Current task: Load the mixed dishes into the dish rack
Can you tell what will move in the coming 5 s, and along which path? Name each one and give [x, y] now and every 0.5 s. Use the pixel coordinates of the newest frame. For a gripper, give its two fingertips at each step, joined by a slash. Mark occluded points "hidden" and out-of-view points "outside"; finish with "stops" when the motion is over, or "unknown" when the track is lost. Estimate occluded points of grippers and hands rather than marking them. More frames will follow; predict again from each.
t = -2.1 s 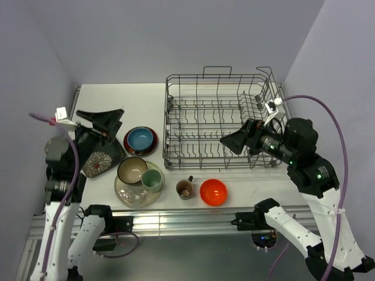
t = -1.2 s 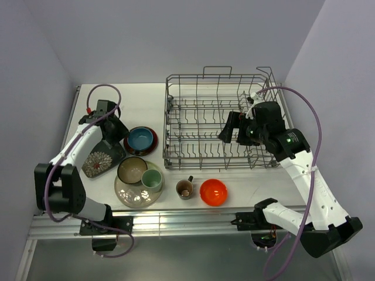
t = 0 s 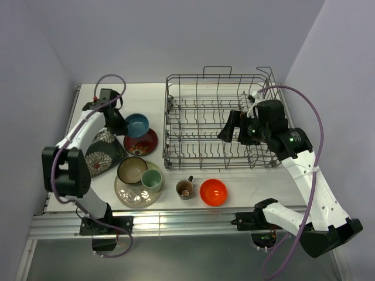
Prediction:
small blue bowl: [137, 125] [141, 105] [160, 121] [167, 134] [175, 160] [180, 169] [180, 175] [182, 178] [186, 166] hidden [185, 93]
robot's left gripper: [126, 133]/[126, 133] [141, 119]/[141, 119] [156, 129]/[156, 129] [161, 145]/[161, 145] [169, 169]/[169, 169] [167, 173]/[167, 173] [167, 178]/[167, 178] [170, 177]/[170, 177] [156, 143]/[175, 135] [126, 121]/[140, 108] [146, 127]/[160, 117]
robot's right gripper: [219, 135]/[238, 138] [199, 129]/[212, 131] [176, 135]/[188, 134] [184, 156]/[201, 143] [177, 183]/[187, 163] [184, 189]/[189, 172] [182, 197]/[184, 182] [182, 194]/[182, 194] [181, 181]/[181, 180] [188, 124]/[189, 123] [179, 92]/[179, 93]

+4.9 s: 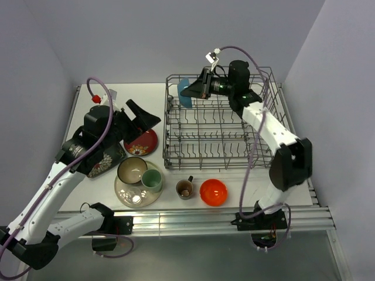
small blue bowl: [185, 93] [184, 94] [182, 95] [182, 99] [182, 101] [183, 110] stops
robot's left gripper: [145, 129]/[159, 118] [149, 126]/[163, 118] [151, 126]/[165, 117] [150, 127]/[163, 118] [148, 126]/[161, 117] [148, 130]/[162, 122] [151, 133]/[165, 124] [157, 150]/[174, 142] [138, 162]/[151, 149] [107, 162]/[122, 145] [112, 188]/[124, 171]
robot's right gripper: [181, 94]/[181, 94] [179, 91]/[179, 91] [180, 89]/[180, 89] [181, 94]/[181, 94] [180, 95]/[180, 95] [182, 102]/[185, 106] [184, 102]/[192, 108] [198, 100]/[215, 102] [214, 169]/[231, 166] [216, 168]/[232, 164] [214, 168]/[231, 162]

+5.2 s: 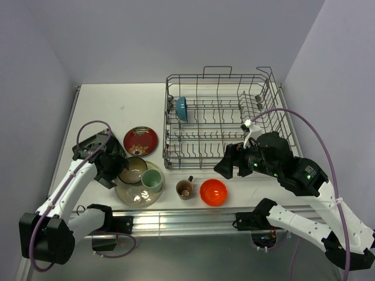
teal bowl with tan interior: [132, 170] [134, 169] [128, 153] [135, 146] [146, 159] [150, 166] [153, 171] [157, 171] [163, 164] [187, 120] [197, 97]
robot's left gripper: [116, 184]/[127, 169] [122, 180]/[125, 177] [120, 168]/[120, 168] [127, 150]/[127, 150] [136, 170]/[136, 170] [138, 174]/[138, 174] [140, 177]/[140, 177] [141, 176]/[141, 176] [135, 172]/[154, 162] [145, 147]/[158, 134] [151, 143]/[163, 131]
robot's right gripper: [214, 167]/[230, 162] [214, 166]/[230, 161] [205, 154]/[223, 148] [172, 148]/[186, 133] [149, 193]/[155, 170] [150, 199]/[154, 180] [153, 191]/[153, 188] [152, 191]/[152, 189] [156, 184]/[157, 182] [184, 109]/[185, 109] [191, 88]/[192, 89]

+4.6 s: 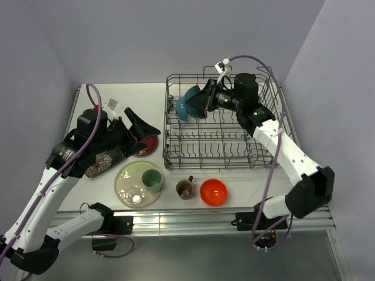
teal bowl with tan interior: [196, 102] [198, 95] [200, 93] [201, 98] [203, 102] [204, 108] stops
robot's left gripper: [147, 145]/[159, 131] [153, 144]/[165, 133] [159, 141]/[171, 129] [160, 141]/[172, 129] [159, 140]/[171, 128] [158, 140]/[170, 128] [158, 142]/[170, 130] [158, 143]/[170, 131] [158, 144]/[170, 131] [163, 150]/[178, 140] [164, 156]/[181, 146]
robot's right gripper: [186, 101]/[187, 101] [195, 86]/[195, 86] [200, 85]/[200, 86] [202, 90]/[202, 91] [202, 91]/[202, 92] [205, 93]/[205, 101] [196, 93]/[202, 101] [191, 100]/[205, 106] [196, 104]/[211, 109] [207, 108]/[224, 112] [216, 141]/[235, 140]

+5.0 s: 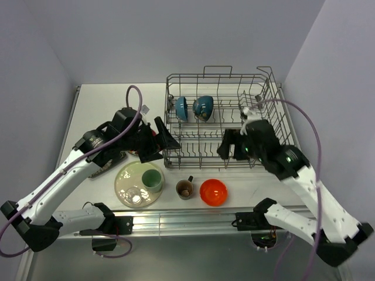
orange bowl: [213, 192] [213, 192] [213, 192] [217, 189] [210, 173] [205, 167] [204, 168] [199, 175] [199, 178] [200, 175] [214, 145]
robot's left gripper: [163, 156]/[180, 146] [174, 157]/[192, 147] [177, 159]/[195, 149] [178, 160]/[196, 151] [187, 162]/[208, 157] [184, 169]/[204, 165] [194, 174]/[196, 173] [190, 183]/[192, 183] [191, 186]/[192, 186] [182, 177]/[199, 174] [145, 129]/[160, 118]
robot's right gripper: [218, 150]/[235, 149] [220, 188]/[236, 190] [218, 195]/[230, 197] [226, 199]/[226, 200] [222, 173]/[222, 173] [218, 164]/[218, 164] [209, 165]/[226, 159] [204, 181]/[216, 163] [197, 200]/[203, 186] [196, 190]/[196, 190] [205, 142]/[205, 142]

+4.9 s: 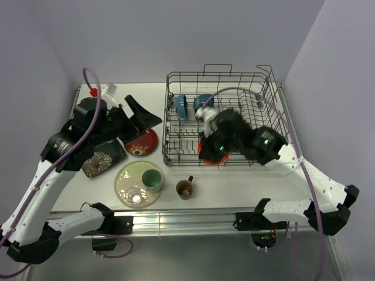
orange bowl: [213, 150] [219, 105] [224, 93] [224, 97] [226, 100] [227, 99] [227, 99] [226, 106] stops
robot's left gripper: [146, 130]/[161, 119] [153, 145]/[166, 134] [155, 139]/[168, 132] [154, 140]/[168, 133] [152, 143]/[166, 136] [151, 145]/[165, 138] [152, 145]/[166, 138] [152, 145]/[166, 137] [144, 157]/[160, 147] [135, 179]/[149, 170] [140, 182]/[146, 179]
robot's right gripper: [200, 156]/[200, 156] [217, 93]/[217, 93] [225, 83]/[225, 83] [225, 88]/[225, 88] [230, 90]/[230, 90] [229, 91]/[229, 91] [228, 91]/[228, 91] [230, 92]/[233, 99] [230, 96]/[235, 106] [235, 95]/[243, 104] [217, 88]/[227, 94]

